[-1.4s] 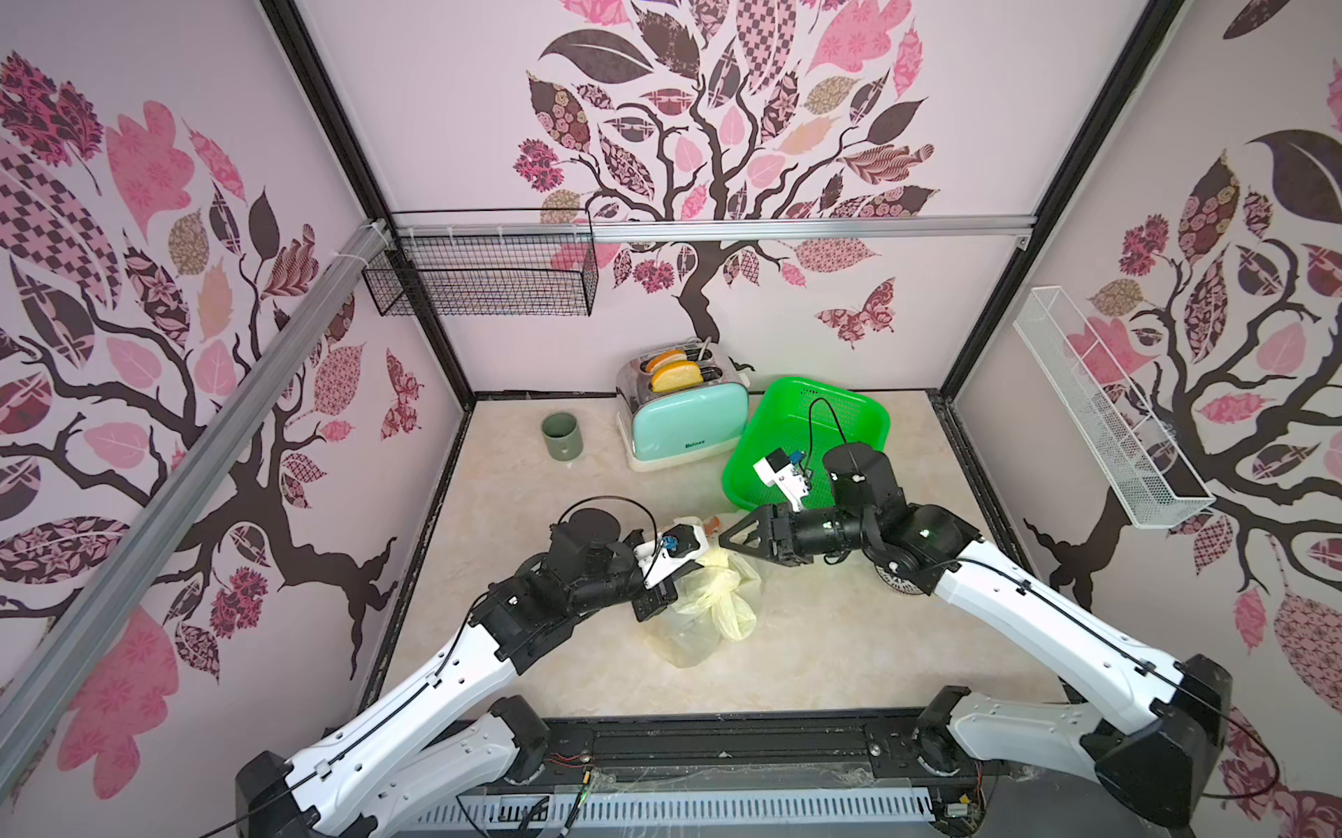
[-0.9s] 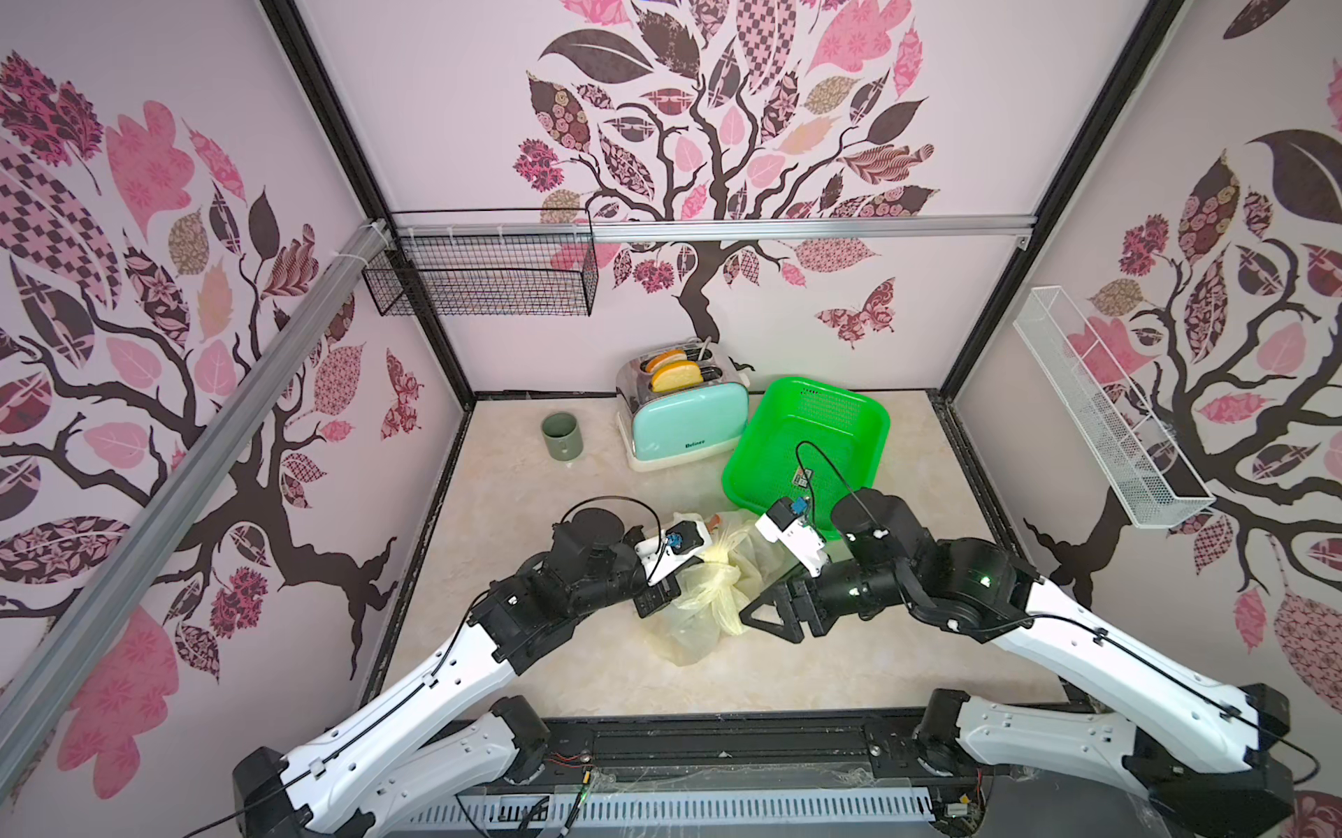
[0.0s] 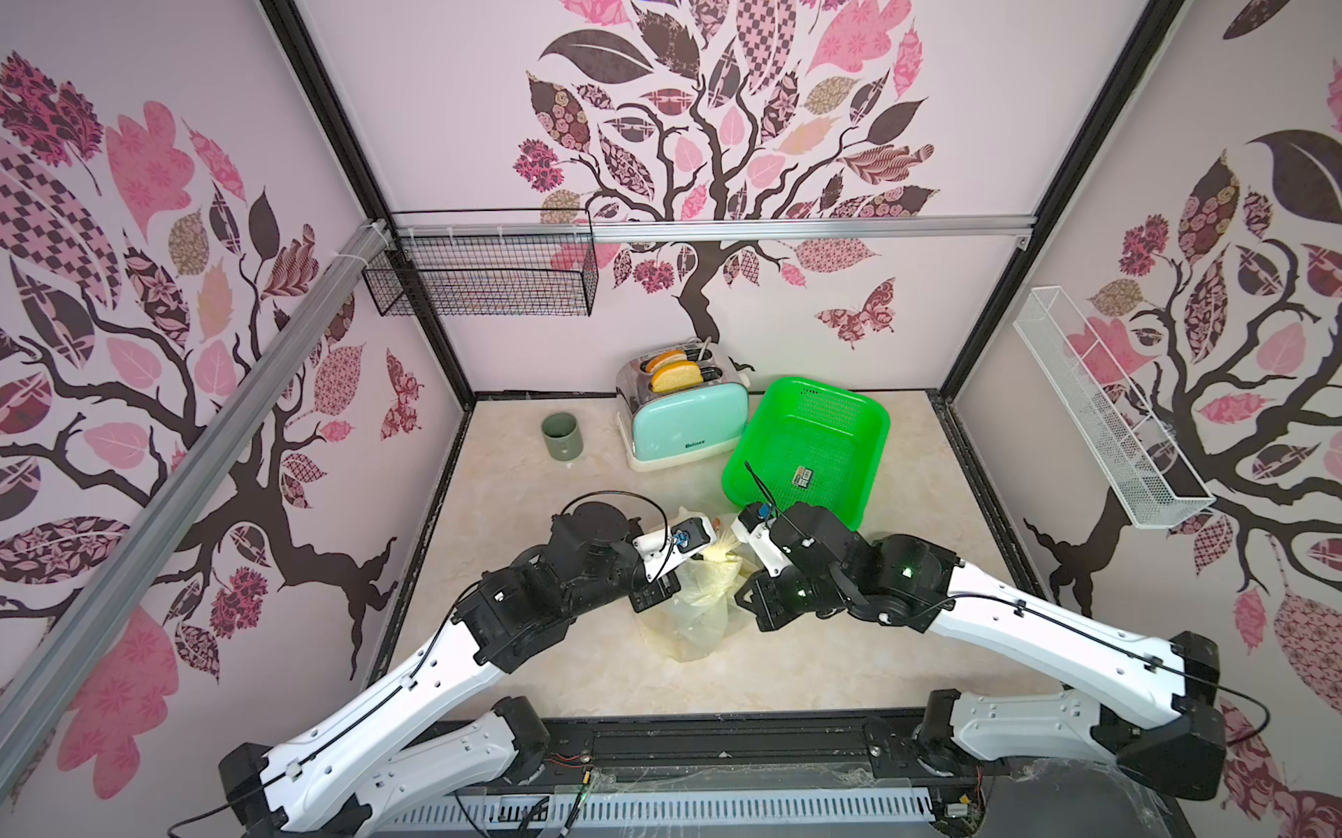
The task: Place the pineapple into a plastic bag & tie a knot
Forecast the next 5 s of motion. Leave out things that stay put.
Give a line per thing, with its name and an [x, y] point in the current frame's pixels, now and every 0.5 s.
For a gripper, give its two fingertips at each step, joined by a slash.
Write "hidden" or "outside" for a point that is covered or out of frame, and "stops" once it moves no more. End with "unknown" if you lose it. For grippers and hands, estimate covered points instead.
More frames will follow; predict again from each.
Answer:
robot's left gripper: [693, 544]/[693, 545] [661, 546]/[662, 546] [648, 549]/[648, 550] [648, 553]/[649, 553] [651, 560]/[659, 574] [658, 543]/[672, 569] [657, 521]/[670, 553] [686, 516]/[693, 544] [678, 536]/[682, 552] [674, 542]/[674, 543] [659, 531]/[659, 531]
robot's right gripper: [737, 599]/[737, 599] [745, 590]/[746, 590] [751, 582]/[752, 581] [767, 580]/[767, 580] [758, 593]/[758, 592] [751, 595]/[752, 594] [750, 596]/[751, 596] [749, 598]/[750, 598] [747, 596]/[748, 596] [747, 596]/[747, 595] [755, 565]/[755, 565]

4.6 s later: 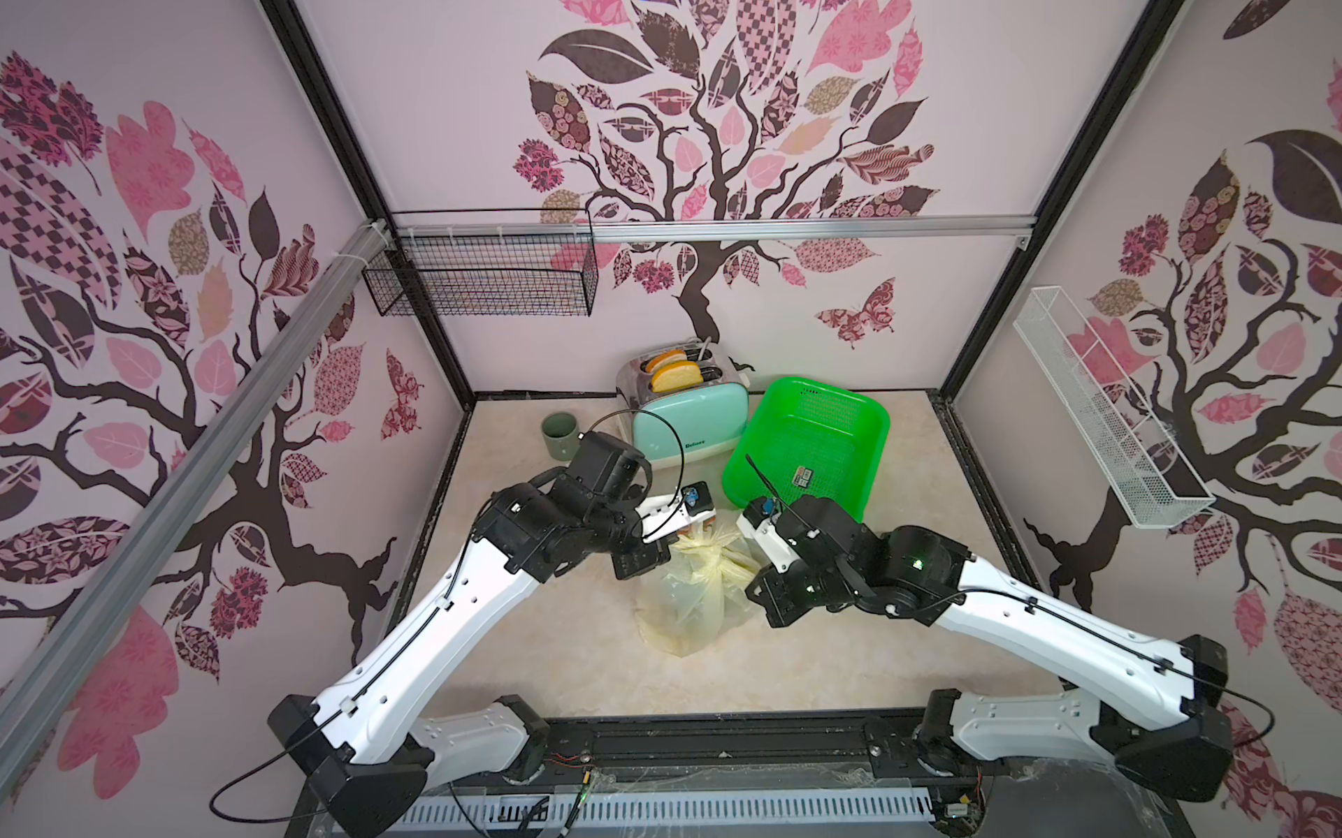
translucent yellow plastic bag: [698, 587] [700, 587] [706, 589] [714, 589] [718, 593] [723, 597] [728, 597] stops
robot's left gripper: [673, 535]/[673, 536] [658, 526]/[658, 526] [655, 541]/[655, 541] [654, 537]/[655, 538] [674, 530]/[675, 530] [648, 553]/[649, 553] [675, 554]/[675, 555] [680, 538]/[704, 550] [540, 483]/[602, 478] [482, 529]/[533, 513] [514, 511]/[562, 502]
robot's right gripper: [747, 594]/[748, 593] [759, 557]/[759, 557] [773, 550]/[774, 550] [787, 550]/[787, 550] [786, 557]/[787, 557] [791, 555]/[791, 555] [802, 566]/[808, 564] [789, 572]/[829, 562] [873, 498]/[933, 512] [872, 511]/[923, 522] [865, 496]/[914, 503]

